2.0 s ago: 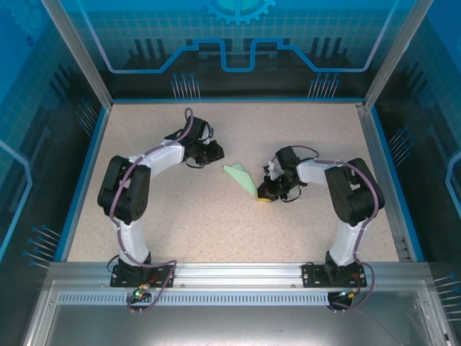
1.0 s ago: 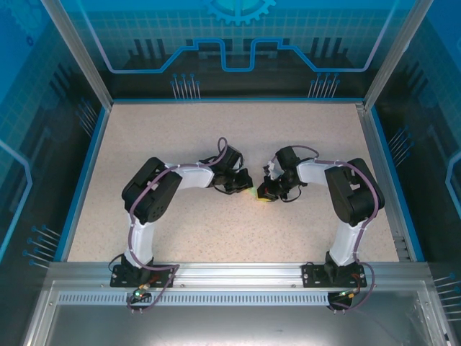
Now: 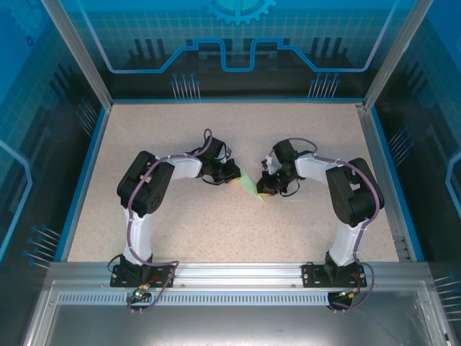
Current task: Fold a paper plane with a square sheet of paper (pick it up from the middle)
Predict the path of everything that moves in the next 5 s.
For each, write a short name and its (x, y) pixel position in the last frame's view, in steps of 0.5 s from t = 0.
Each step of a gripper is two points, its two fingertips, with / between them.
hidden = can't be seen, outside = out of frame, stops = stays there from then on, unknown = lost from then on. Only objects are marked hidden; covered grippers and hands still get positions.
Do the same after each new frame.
robot's left gripper: (238, 178)/(239, 177) (238, 177)/(239, 177) (238, 178)/(239, 177) (238, 178)/(239, 177) (238, 178)/(239, 177) (234, 173)/(240, 171) (237, 162)/(254, 161) (229, 172)/(250, 175) (226, 175)/(243, 178) (233, 177)/(243, 177) (237, 180)/(239, 180)
robot's right gripper: (257, 194)/(257, 194) (246, 189)/(246, 189) (250, 192)/(250, 192) (258, 197)/(258, 197) (266, 203)/(266, 203) (271, 186)/(281, 188) (284, 172)/(302, 176) (285, 175)/(306, 180) stops

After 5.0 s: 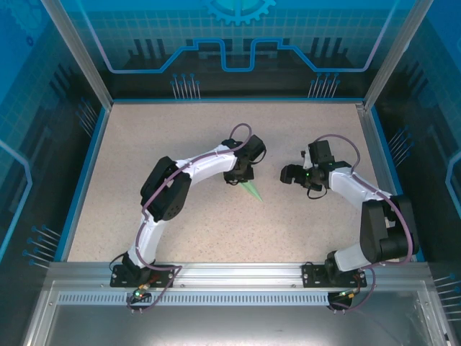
green paper plane: (244, 180) (241, 175) (256, 170) (257, 178) (253, 181) stops
robot's left gripper: (237, 180)/(239, 180) (239, 168)/(239, 168) (247, 163)/(247, 163) (248, 177)/(248, 177) (245, 180)/(245, 180) (244, 180)/(245, 180) (244, 181)/(244, 181) (244, 182)/(244, 182) (243, 182)/(243, 181) (236, 177)/(240, 175) (236, 178)/(239, 176)
robot's right gripper: (284, 178)/(304, 183) (284, 178)/(303, 183) (280, 170)/(296, 176) (256, 177)/(267, 180) (250, 181)/(260, 183) (248, 178)/(260, 180) (248, 184)/(260, 186) (245, 189)/(259, 190) (248, 189)/(259, 190) stops

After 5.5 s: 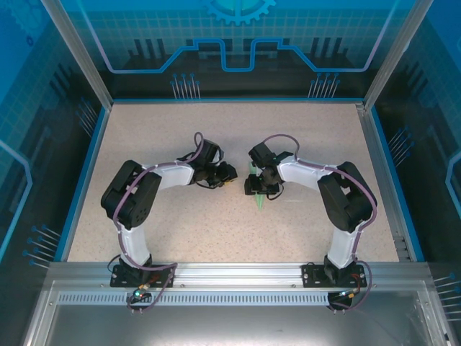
green paper plane: (257, 182) (256, 183) (254, 183) (255, 183) (255, 178) (254, 164) (254, 159) stops
robot's left gripper: (232, 180)/(236, 177) (231, 180)/(235, 177) (236, 177)/(239, 174) (238, 181)/(242, 178) (233, 183)/(238, 180) (211, 183)/(222, 177) (208, 185)/(220, 179) (207, 186)/(220, 180) (200, 180)/(216, 173) (158, 158)/(182, 148) (135, 169)/(159, 161)
robot's right gripper: (249, 193)/(262, 193) (249, 188)/(259, 188) (249, 190)/(259, 190) (251, 191)/(259, 191) (258, 189)/(258, 189) (254, 167)/(254, 167) (254, 169)/(257, 169) (252, 170)/(257, 170) (248, 148)/(266, 148) (301, 141)/(328, 146) (316, 161)/(342, 165)

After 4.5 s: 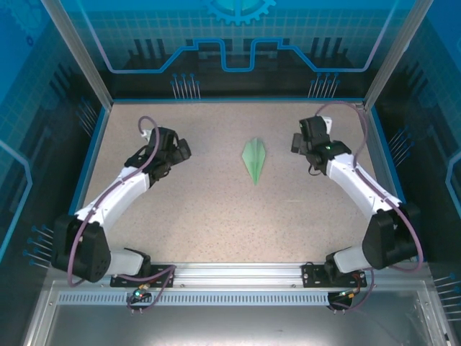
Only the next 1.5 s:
robot's left gripper: (158, 158)/(181, 148) (135, 169)/(160, 161) (144, 164)/(168, 161) (149, 164)/(173, 162)
robot's right gripper: (302, 142)/(329, 147) (316, 161)/(341, 164) (301, 162)/(326, 160) (299, 161)/(323, 159)

